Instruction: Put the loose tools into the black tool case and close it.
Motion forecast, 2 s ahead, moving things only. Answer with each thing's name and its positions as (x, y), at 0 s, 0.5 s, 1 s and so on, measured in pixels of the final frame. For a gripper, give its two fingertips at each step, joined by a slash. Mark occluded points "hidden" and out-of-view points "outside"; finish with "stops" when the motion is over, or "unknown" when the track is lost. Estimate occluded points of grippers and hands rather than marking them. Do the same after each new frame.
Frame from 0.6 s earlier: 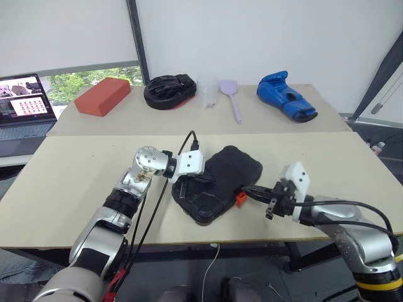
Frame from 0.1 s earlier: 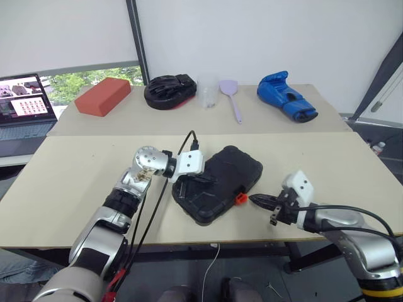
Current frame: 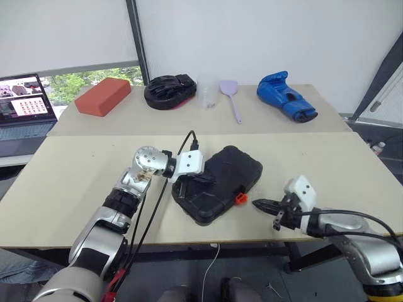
black tool case with orange latch: (217, 185) (215, 184) (212, 182) (210, 182) (208, 182)
left gripper: (216, 182)/(216, 179) (215, 182)/(215, 180) (214, 182)/(214, 180) (211, 182)/(211, 180) (205, 182)/(205, 179)
right gripper: (253, 203)/(253, 201) (246, 200)/(247, 199) (239, 198)/(240, 197) (236, 194)/(236, 192) (236, 187)/(236, 184)

